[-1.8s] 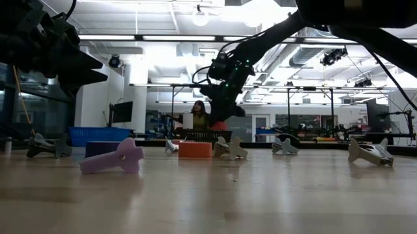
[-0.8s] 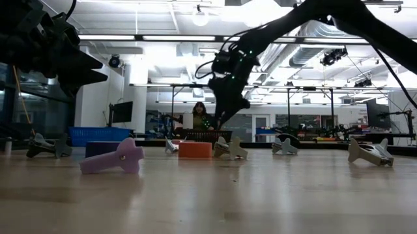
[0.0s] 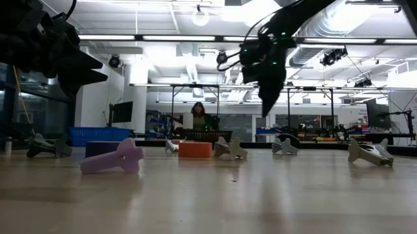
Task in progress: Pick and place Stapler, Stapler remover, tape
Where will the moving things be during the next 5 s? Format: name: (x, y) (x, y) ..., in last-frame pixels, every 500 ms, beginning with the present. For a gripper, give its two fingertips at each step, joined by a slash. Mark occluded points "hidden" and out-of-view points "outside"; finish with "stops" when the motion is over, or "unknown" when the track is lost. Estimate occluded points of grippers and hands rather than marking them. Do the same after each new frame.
beige staple remover: (370, 153) (370, 153) (370, 153) (370, 153) (368, 153) (371, 154) (372, 154) (360, 153) (337, 140) (296, 112) (262, 79)
robot's right gripper: (267, 112)/(266, 116) (306, 120)/(317, 123) (340, 126)/(359, 129) (351, 130)/(385, 135) (349, 152)/(389, 156) (347, 156)/(377, 159) (357, 157)/(374, 159) (353, 156)/(364, 158) (323, 142)/(332, 144) (286, 109)/(291, 112) (250, 72)/(252, 76)

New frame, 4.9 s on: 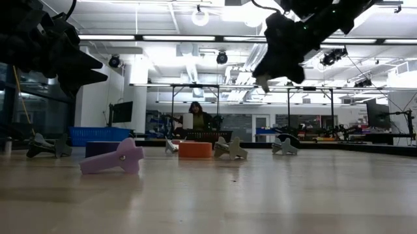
beige staple remover: (263, 81) (256, 69) (246, 54) (231, 36) (222, 21) (221, 15) (215, 14) (211, 13) (209, 13) (207, 13) (204, 18)
robot's left gripper: (107, 81)/(103, 70) (114, 60)/(111, 47) (120, 50)/(119, 35) (161, 44)/(165, 31) (202, 24)/(207, 12) (212, 21)/(217, 8) (212, 20)/(217, 7) (212, 20)/(217, 7) (212, 19)/(217, 7) (214, 16)/(216, 9) (211, 23)/(214, 17)
robot's right gripper: (254, 76)/(256, 81) (250, 65)/(250, 70) (240, 43)/(240, 48) (223, 29)/(223, 34) (219, 10)/(217, 15) (219, 5)/(217, 10) (212, 2)/(210, 7) (208, 1)/(206, 6) (204, 1)/(203, 7) (204, 1)/(203, 6) outside/(203, 16)

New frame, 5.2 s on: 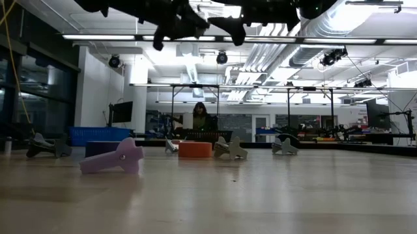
beige staple remover: (199, 27) (172, 66) (150, 89) (133, 103) (117, 116) (111, 120) (112, 122) hidden hidden hidden hidden
robot's left gripper: (203, 34)/(207, 29) (175, 76)/(180, 74) (145, 101)/(151, 100) (129, 117)/(135, 117) (114, 120)/(120, 120) (106, 123)/(113, 123) (104, 126)/(118, 126) (106, 126)/(120, 126) (104, 129)/(122, 129) (108, 124)/(125, 124) (125, 110)/(141, 107)
robot's right gripper: outside/(208, 19) (226, 19)/(227, 35) (231, 28)/(232, 43) (232, 31)/(233, 46) (232, 32)/(233, 46) (232, 32)/(233, 47) (232, 34)/(234, 49) (232, 35)/(235, 50) (232, 35)/(235, 50) (234, 41)/(238, 55) (252, 70)/(258, 79)

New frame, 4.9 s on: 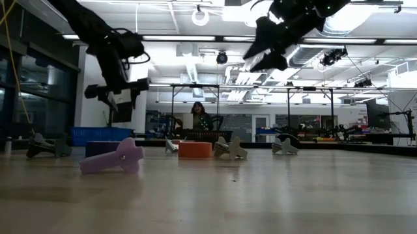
gray staple remover: (285, 147) (285, 147) (285, 147) (285, 147) (285, 147) (285, 147) (280, 141) (247, 105) (218, 35) (208, 11) (204, 10)
robot's left gripper: (119, 112)/(135, 110) (155, 101)/(167, 95) (170, 97)/(181, 89) (172, 96)/(183, 88) (172, 96)/(183, 88) (172, 97)/(183, 88) (172, 96)/(183, 88) (181, 89)/(190, 78) (198, 57)/(203, 41) (205, 30)/(207, 14) (206, 24)/(207, 8)
robot's right gripper: (244, 60)/(250, 71) (279, 95)/(278, 97) (303, 134)/(290, 133) (294, 145)/(283, 139) (287, 154)/(277, 149) (283, 155)/(276, 153) (280, 154)/(278, 153) (237, 104)/(238, 108) (206, 25)/(206, 31) (202, 3)/(203, 9) outside/(197, 4)

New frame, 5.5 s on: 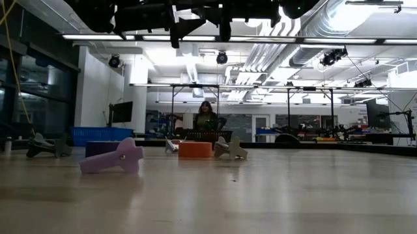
robot's left gripper: (207, 20)/(207, 2) (207, 19)/(207, 0) (207, 17)/(207, 1) (207, 18)/(207, 1) (208, 17)/(207, 0) (208, 20)/outside (207, 20)/(207, 2) (207, 15)/(207, 9) (207, 18)/(207, 2) (207, 19)/(207, 13) (207, 21)/(208, 15)

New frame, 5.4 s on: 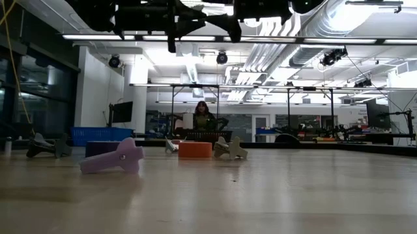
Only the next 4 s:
gray staple remover: (198, 16) (178, 55) (153, 86) (127, 102) (117, 115) (111, 120) (107, 124) hidden hidden
robot's left gripper: (206, 24)/(207, 19) (188, 66)/(192, 63) (153, 96)/(158, 94) (126, 107)/(131, 106) (117, 124)/(122, 123) (108, 131)/(113, 131) (102, 131)/(113, 130) (109, 126)/(120, 125) (118, 114)/(128, 113)
robot's right gripper: (203, 1)/(203, 18) (227, 18)/(229, 32) (238, 27)/(242, 40) (240, 30)/(244, 41) (241, 30)/(244, 41) (241, 31)/(244, 42) (241, 31)/(244, 43) (242, 34)/(245, 45) (242, 35)/(245, 45)

